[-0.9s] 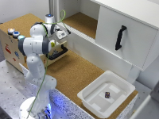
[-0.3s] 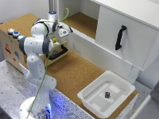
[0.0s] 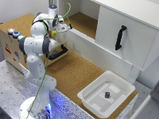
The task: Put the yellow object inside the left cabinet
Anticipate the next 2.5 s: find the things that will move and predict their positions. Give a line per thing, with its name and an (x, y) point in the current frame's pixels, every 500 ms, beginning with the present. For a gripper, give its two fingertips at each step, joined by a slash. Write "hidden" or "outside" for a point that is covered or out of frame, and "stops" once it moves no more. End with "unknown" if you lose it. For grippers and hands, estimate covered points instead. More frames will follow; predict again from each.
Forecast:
small yellow block: (54, 33) hidden (66, 23) (71, 23) (76, 24) (79, 24)
gripper: (57, 31)/(54, 32) (60, 24)/(57, 23) (67, 21)/(65, 20) (74, 20)/(72, 19) (79, 21)/(77, 20) (80, 21)/(76, 20)

